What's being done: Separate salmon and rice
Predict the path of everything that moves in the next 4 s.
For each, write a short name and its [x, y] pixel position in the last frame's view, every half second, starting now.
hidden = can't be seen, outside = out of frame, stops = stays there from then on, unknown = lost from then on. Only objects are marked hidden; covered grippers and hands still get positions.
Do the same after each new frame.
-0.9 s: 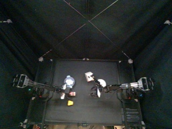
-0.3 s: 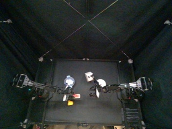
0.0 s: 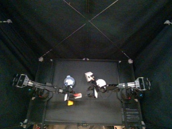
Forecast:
salmon slice: [77, 95] [79, 95] [80, 96] [80, 96] [80, 95] [80, 95] [81, 94] [81, 94] [80, 93]
white rice piece: [78, 96] [80, 96] [81, 97] [81, 97] [81, 97] [81, 96] [82, 96] [82, 96] [84, 95]
robot's left gripper: [75, 95] [76, 96] [76, 96] [77, 95] [77, 95] [77, 95] stops
robot's right gripper: [88, 93] [86, 94] [85, 96] [85, 96] [85, 96] [84, 95] [84, 95] [84, 95] [86, 94]

